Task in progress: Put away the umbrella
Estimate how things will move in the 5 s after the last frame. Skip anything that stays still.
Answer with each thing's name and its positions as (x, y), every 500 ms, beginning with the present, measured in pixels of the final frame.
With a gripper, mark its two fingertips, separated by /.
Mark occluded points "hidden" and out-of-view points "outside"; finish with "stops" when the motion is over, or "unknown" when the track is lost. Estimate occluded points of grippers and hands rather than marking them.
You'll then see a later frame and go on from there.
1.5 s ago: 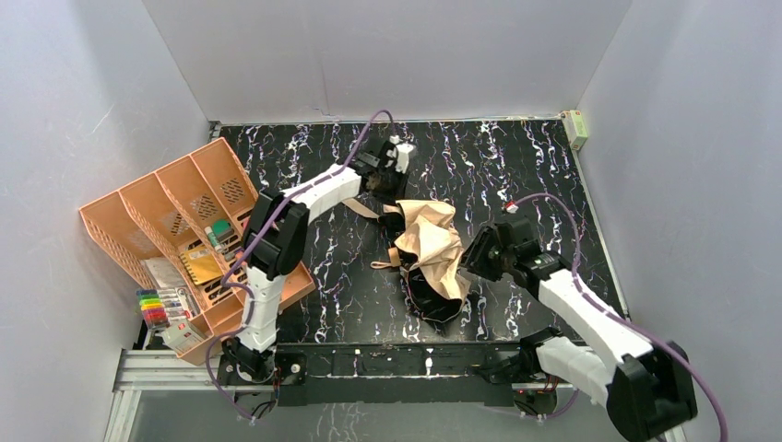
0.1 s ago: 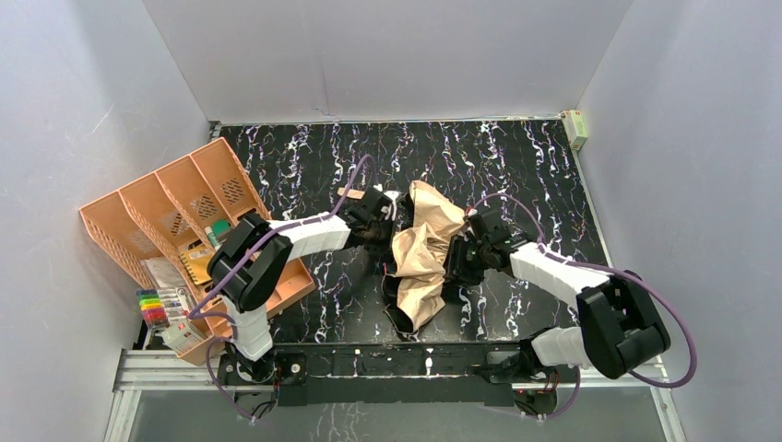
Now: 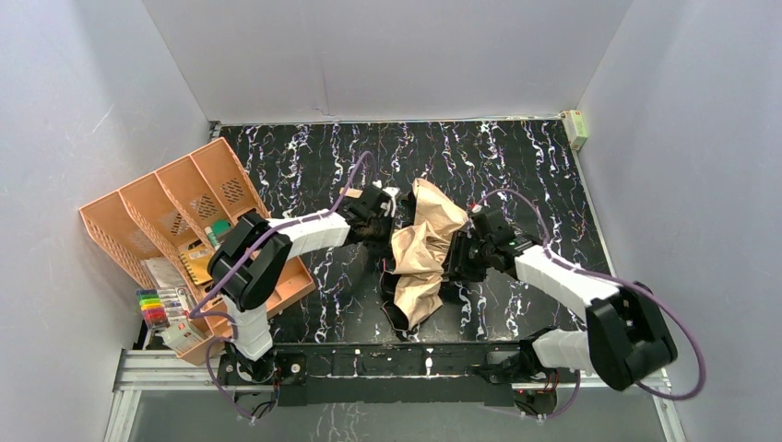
beige and black folding umbrella: (424, 252) (424, 252) (424, 252) (424, 252) (424, 249) (424, 241) (425, 232) (424, 229) (426, 224) (429, 219) (430, 212)
robot's left gripper: (392, 250)/(392, 250) (343, 229)/(372, 229) (372, 277)/(400, 282) (388, 316)/(412, 325) (414, 312)/(414, 312) (424, 209)/(424, 209) (435, 195)/(435, 195) (433, 195)/(433, 195) (430, 192)/(432, 193) (387, 187)/(413, 191) (365, 239)/(391, 246)
robot's right gripper: (439, 272)/(454, 277) (446, 256)/(471, 258) (439, 260)/(464, 266) (443, 257)/(468, 265) (444, 257)/(468, 265) (447, 261)/(472, 267) (446, 254)/(468, 257) (429, 219)/(452, 224) (430, 213)/(442, 218) (446, 205)/(446, 205) (448, 203)/(448, 203)

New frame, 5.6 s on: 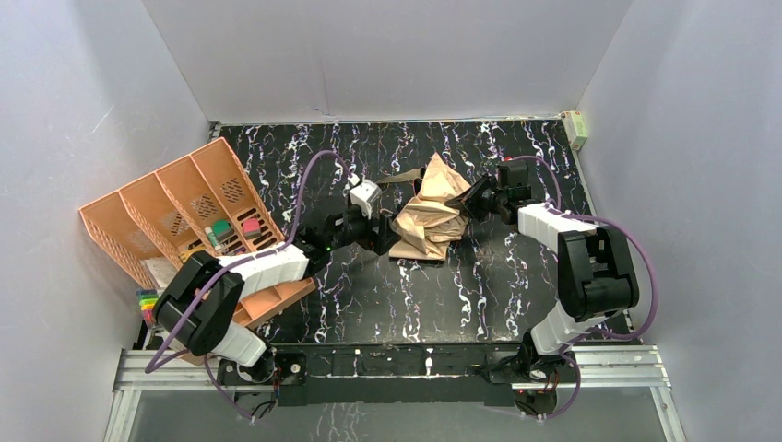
beige and black folding umbrella: (430, 212) (430, 212) (430, 212) (431, 214) (433, 220) (434, 229) (431, 233) stops
robot's left gripper: (382, 223)/(400, 236) (389, 217)/(402, 232) (406, 219)/(406, 219) (407, 223)/(407, 223) (418, 252)/(418, 252) (414, 299)/(414, 299) (407, 321)/(407, 321) (397, 326)/(407, 336) (382, 301)/(406, 317) (394, 204)/(425, 213) (414, 191)/(439, 195)
robot's right gripper: (447, 203)/(447, 203) (448, 203)/(448, 203) (449, 204)/(449, 204) (448, 206)/(448, 206) (444, 210)/(444, 210) (445, 215)/(445, 215) (448, 207)/(455, 214) (449, 218)/(454, 219) (421, 281)/(422, 281) (430, 284)/(431, 285) (434, 286)/(435, 286)

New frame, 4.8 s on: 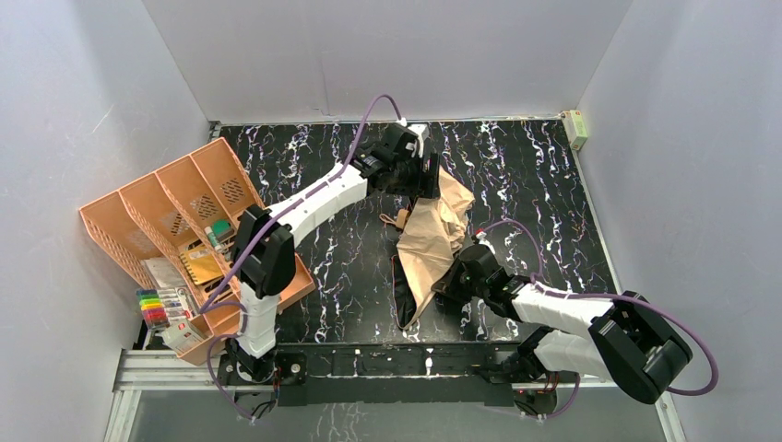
robot's left gripper: (414, 192)/(439, 195) (434, 186)/(436, 186) (436, 188)/(436, 188) (422, 279)/(422, 279) (415, 324)/(417, 326) (411, 319)/(413, 321) (407, 315)/(411, 318) (401, 302)/(425, 314) (411, 306)/(425, 313) (418, 308)/(418, 308) (413, 323)/(413, 323)
robot's right gripper: (434, 286)/(435, 286) (432, 284)/(433, 285) (428, 281)/(435, 284) (449, 255)/(455, 257) (442, 253)/(446, 254) (431, 249)/(444, 251) (423, 232)/(448, 233) (433, 238)/(439, 239) (434, 238)/(437, 238) (442, 236)/(442, 236) (451, 227)/(451, 227)

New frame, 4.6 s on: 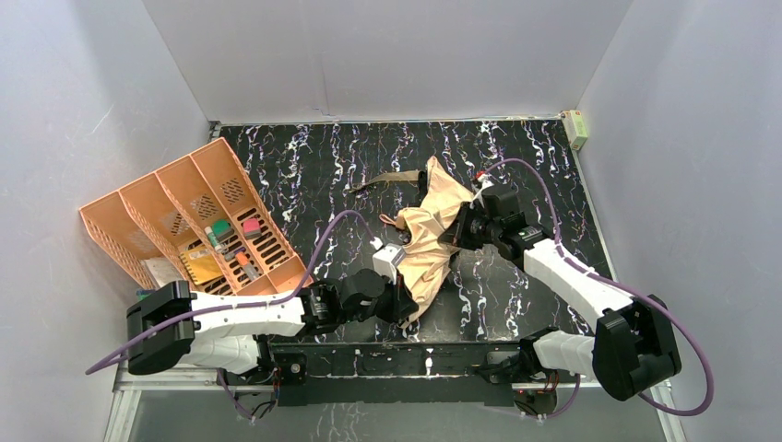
robot's left gripper: (418, 306)/(418, 306) (414, 323)/(414, 323) (406, 329)/(409, 331) (403, 330)/(416, 339) (399, 328)/(418, 343) (380, 240)/(408, 243) (390, 221)/(413, 217) (404, 224)/(416, 222) (411, 217)/(411, 217) (420, 215)/(420, 215) (416, 297)/(416, 297)
robot's right gripper: (440, 238)/(440, 238) (452, 227)/(452, 227) (450, 227)/(457, 228) (425, 267)/(426, 267) (417, 287)/(417, 287) (427, 294)/(427, 294) stops

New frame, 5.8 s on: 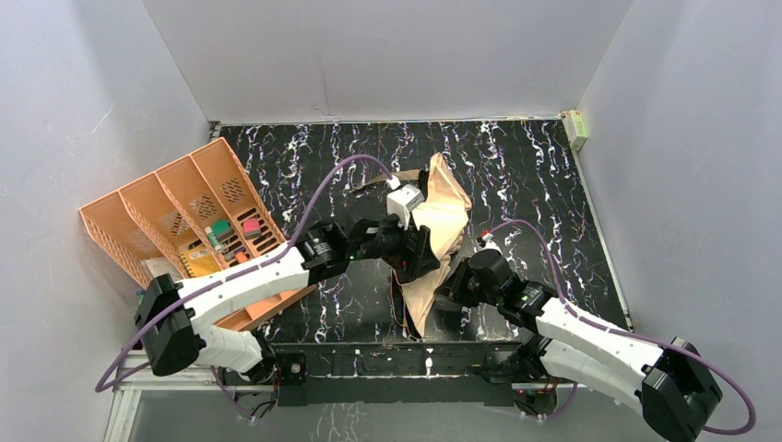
robot's left gripper: (418, 248)/(439, 264) (421, 266)/(432, 275) (428, 263)/(428, 263) (440, 243)/(440, 243) (426, 265)/(427, 267) (420, 250)/(437, 263) (422, 260)/(437, 271) (427, 265)/(439, 273) (427, 273)/(438, 280) stops

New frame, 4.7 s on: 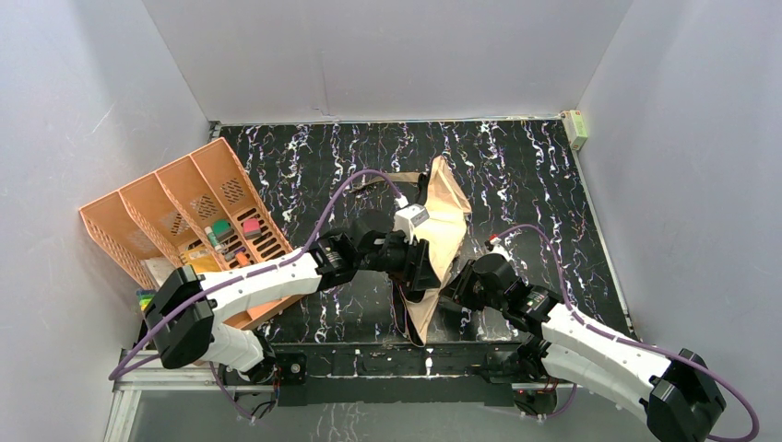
robot's left gripper: (429, 276)/(439, 283) (430, 277)/(440, 284) (428, 284)/(432, 287) (434, 272)/(434, 272) (419, 304)/(419, 304) (407, 332)/(407, 332) (408, 335)/(408, 335) (402, 276)/(418, 285) (390, 222)/(411, 225) (423, 169)/(446, 172) (437, 166)/(455, 168)
robot's right gripper: (441, 291)/(447, 294) (435, 276)/(440, 279) (431, 274)/(436, 276) (443, 275)/(449, 278) (448, 252)/(452, 254) (417, 265)/(419, 266) (416, 285)/(418, 285) (428, 279)/(431, 280) (436, 274)/(440, 274) stops

